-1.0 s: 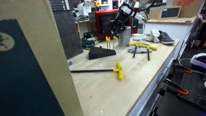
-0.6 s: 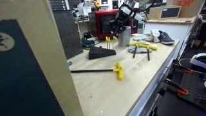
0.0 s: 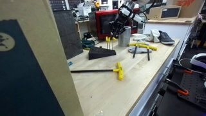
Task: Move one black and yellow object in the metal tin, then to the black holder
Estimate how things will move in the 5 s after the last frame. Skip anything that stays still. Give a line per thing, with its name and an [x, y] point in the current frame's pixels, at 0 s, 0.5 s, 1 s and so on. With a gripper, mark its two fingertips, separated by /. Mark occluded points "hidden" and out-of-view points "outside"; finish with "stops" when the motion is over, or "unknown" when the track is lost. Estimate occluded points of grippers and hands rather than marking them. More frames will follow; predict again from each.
gripper: [113, 39]/[112, 38] [114, 39]/[110, 37] [115, 36]/[106, 32] [124, 31]/[114, 29] [126, 29]/[122, 29] [121, 35]/[121, 35] [118, 38]/[118, 38] [116, 39]/[116, 39] [114, 40]/[114, 40] [114, 39]/[114, 39] [123, 29]/[121, 30]

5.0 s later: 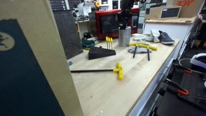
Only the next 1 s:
gripper: [123, 29]/[121, 30] [131, 19]/[126, 20] [136, 10]/[131, 11]

